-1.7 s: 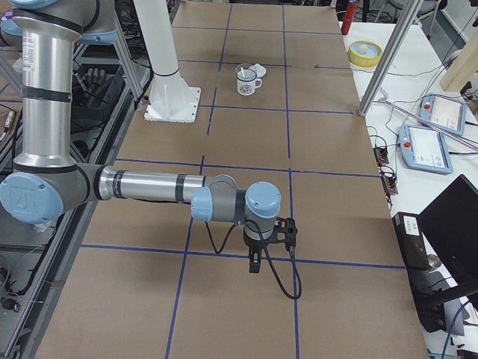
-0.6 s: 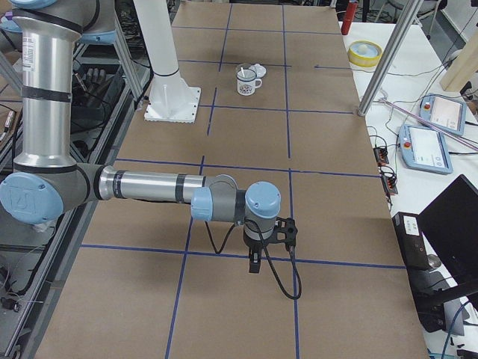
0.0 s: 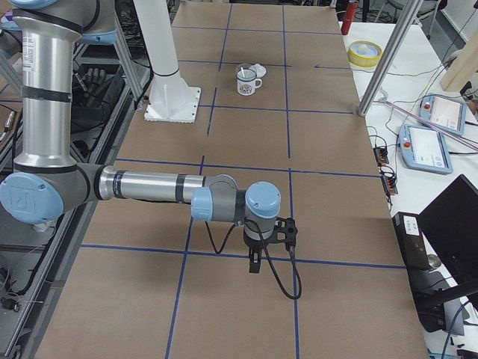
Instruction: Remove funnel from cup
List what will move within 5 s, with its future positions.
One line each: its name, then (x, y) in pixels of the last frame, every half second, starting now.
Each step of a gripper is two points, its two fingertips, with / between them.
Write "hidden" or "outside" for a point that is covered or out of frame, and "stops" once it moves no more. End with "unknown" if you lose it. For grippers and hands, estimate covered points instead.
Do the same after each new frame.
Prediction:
clear glass funnel: (245, 72) (245, 72) (245, 72) (245, 72) (245, 72) (245, 72) (245, 72) (246, 72) (253, 67) (266, 57) (280, 48)
robot's left gripper: outside/(279, 2) (275, 20)/(273, 24) (268, 35)/(266, 40) (264, 52)/(263, 60) (251, 69)/(250, 79) (246, 75)/(246, 84) (246, 78)/(245, 84) (246, 80)/(245, 81) (245, 73)/(245, 74) (256, 48)/(256, 48) (280, 45)/(281, 45)

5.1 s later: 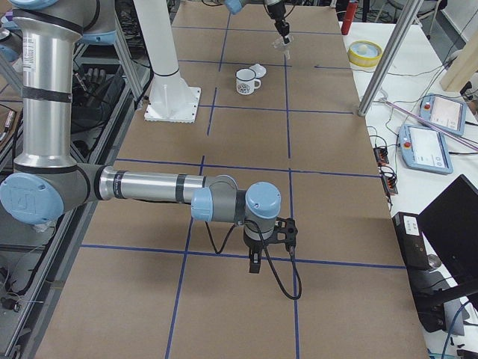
clear glass funnel: (284, 45) (303, 52) (305, 64) (304, 71) (303, 73) stops
robot's left gripper: (288, 46)/(288, 46) (308, 50)/(308, 49) (311, 62)/(312, 61) (306, 70)/(306, 70) (304, 72)/(307, 70) (300, 69)/(309, 65) (291, 61)/(299, 61) (274, 55)/(278, 60) (261, 57)/(262, 65) (259, 62)/(259, 70) (258, 64)/(259, 72)

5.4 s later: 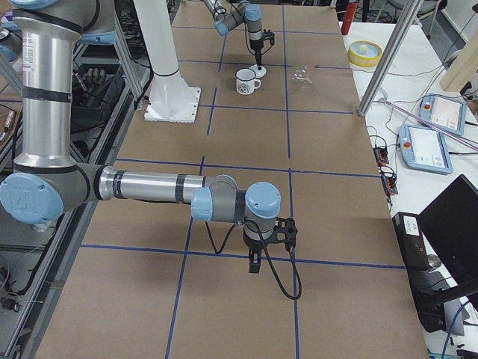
white lid with knob: (257, 71) (257, 71) (257, 68) (259, 59) (260, 51) (257, 55) (253, 62) (250, 69) stops
robot's left gripper: (258, 65)/(259, 72) (257, 68)/(257, 73) (257, 68)/(257, 71) (258, 59)/(258, 62) (258, 44)/(259, 47) (251, 58)/(252, 61) (251, 64)/(253, 68) (250, 66)/(252, 69) stops

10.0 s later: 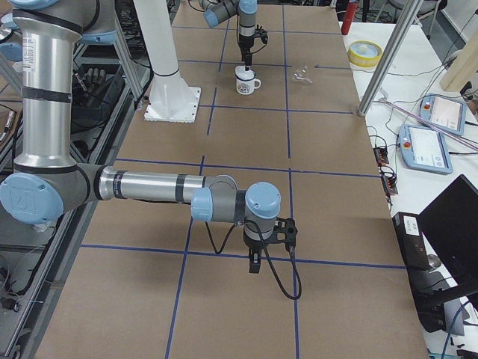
robot's left gripper: (243, 64)/(246, 73) (241, 64)/(244, 73) (234, 69)/(237, 78) (233, 70)/(236, 79) (233, 71)/(236, 80) (234, 73)/(237, 82) (234, 74)/(237, 82) (235, 74)/(237, 83) (235, 74)/(237, 82) (243, 61)/(246, 68) (265, 42)/(266, 49)

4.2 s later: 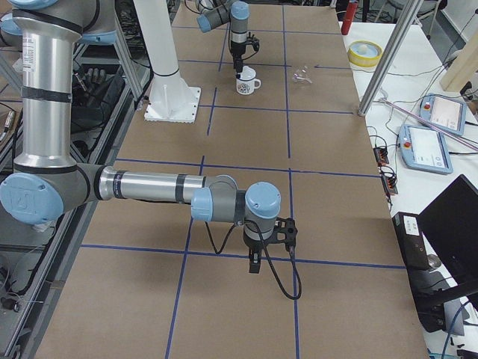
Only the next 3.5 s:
robot's left gripper: (235, 72)/(237, 80) (250, 54)/(253, 61) (273, 35)/(273, 43) (290, 14)/(288, 23) outside/(283, 7) outside/(270, 2) outside outside

